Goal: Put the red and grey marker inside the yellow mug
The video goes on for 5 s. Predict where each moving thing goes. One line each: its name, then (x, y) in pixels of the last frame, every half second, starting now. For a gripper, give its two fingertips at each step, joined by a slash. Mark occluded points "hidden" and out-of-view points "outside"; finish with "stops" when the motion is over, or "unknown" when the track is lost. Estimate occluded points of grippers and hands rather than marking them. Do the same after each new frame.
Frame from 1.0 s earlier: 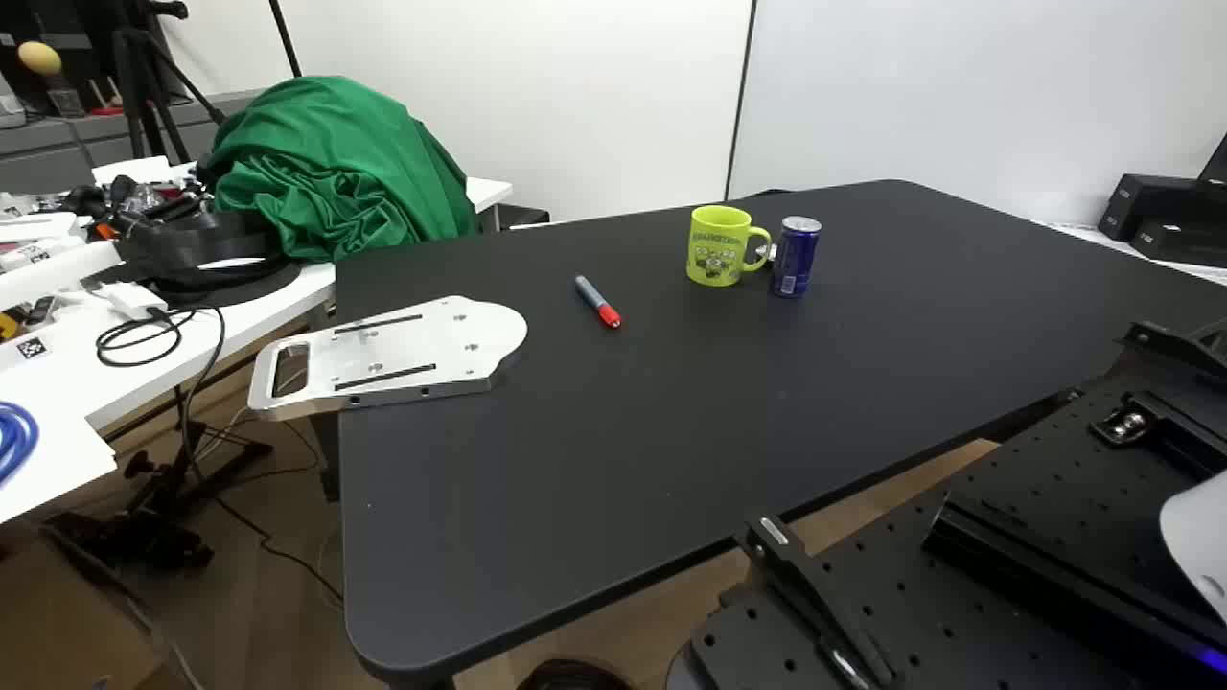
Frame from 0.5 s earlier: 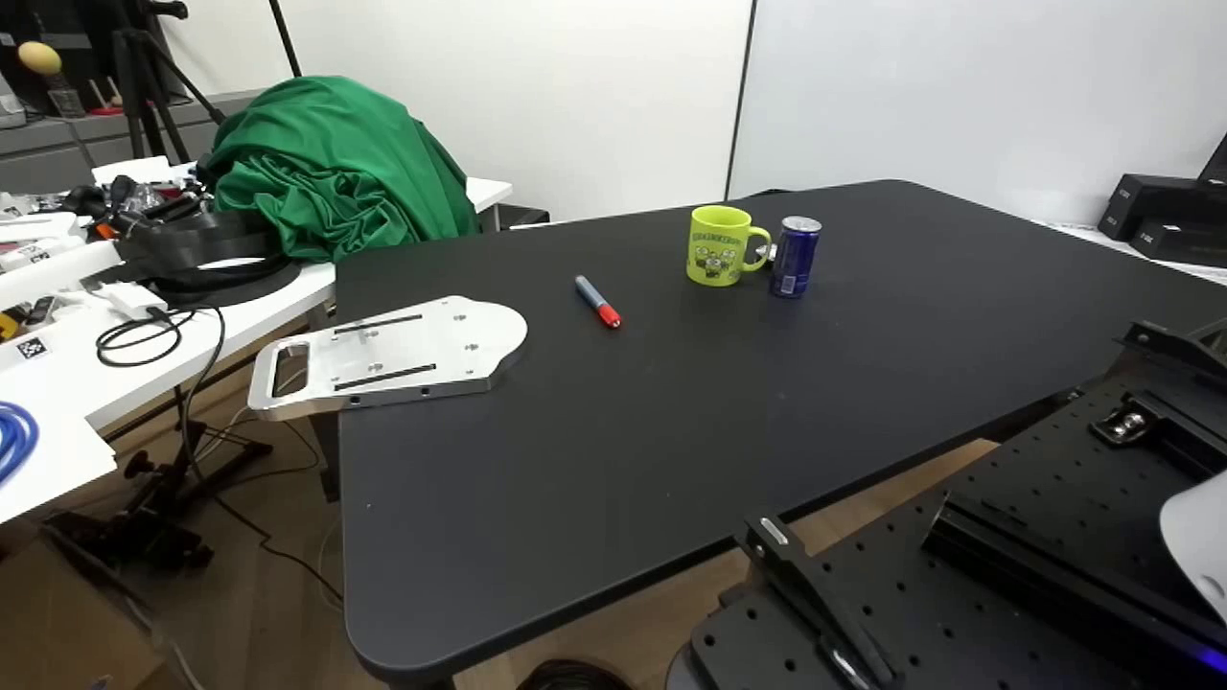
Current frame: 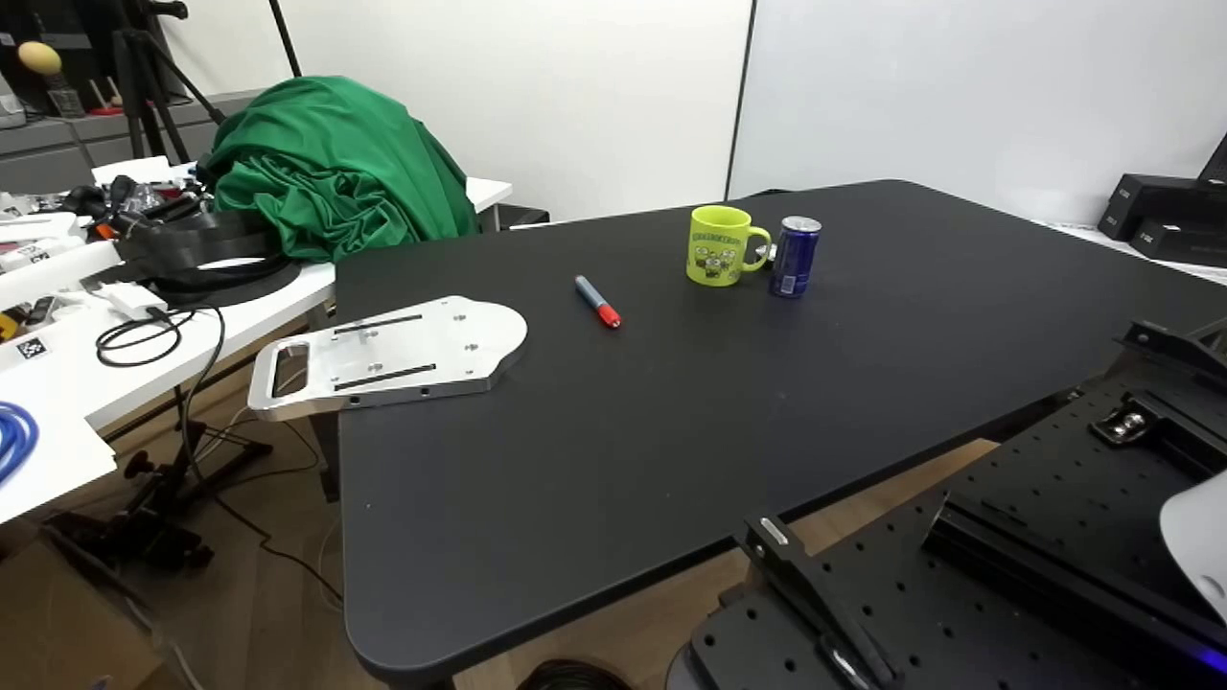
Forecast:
red and grey marker: (598, 301) (598, 301) (598, 301) (598, 301) (598, 301) (598, 301) (598, 301) (599, 301) (607, 300) (624, 291) (640, 248)
gripper: outside outside (698, 111)/(626, 111) (635, 184)/(564, 182) (629, 256)/(562, 258) (645, 303)/(583, 311) (656, 315)/(596, 324) (650, 308)/(590, 316) (644, 310)/(604, 315) (634, 306)/(620, 307) (638, 261)/(624, 261)

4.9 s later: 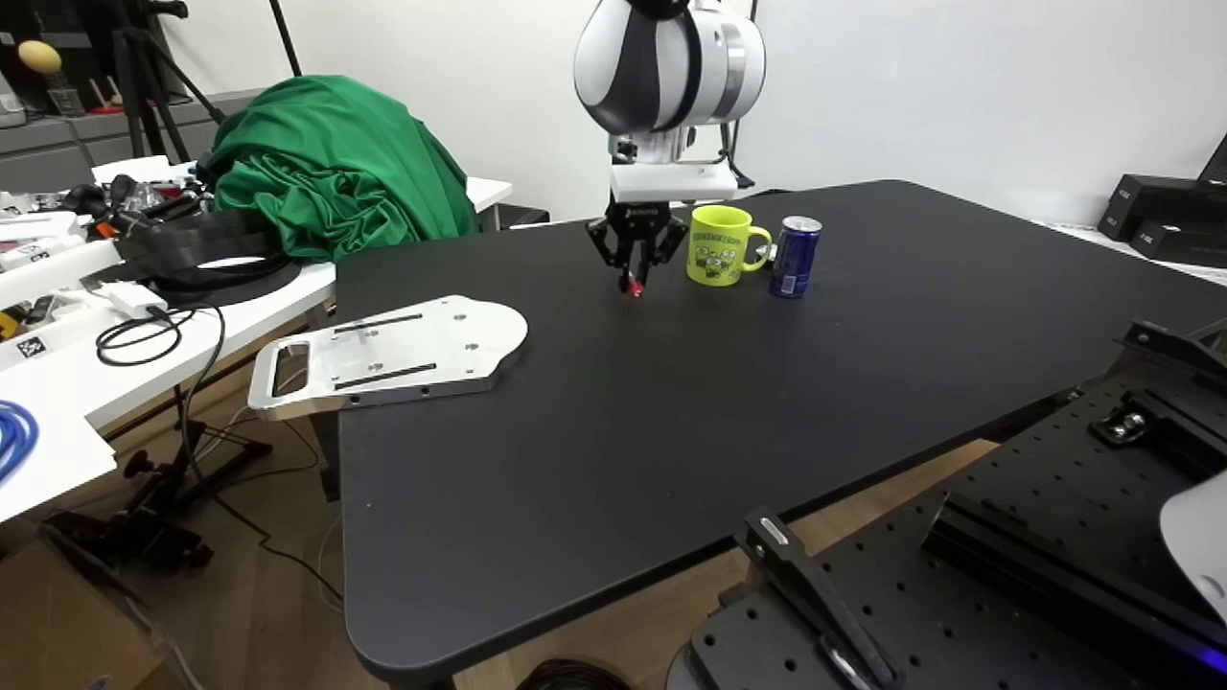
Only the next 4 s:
red and grey marker: (629, 278) (670, 165) (748, 153) (757, 160) (730, 123) (708, 145) (701, 183) (709, 223) (715, 238)
gripper: (638, 286)/(625, 287) (665, 168)/(650, 167) (753, 154)/(738, 155) (762, 153)/(746, 155) (728, 108)/(713, 111) (703, 131)/(691, 131) (695, 173)/(684, 171) (697, 180)/(674, 175) (675, 104)/(629, 87)

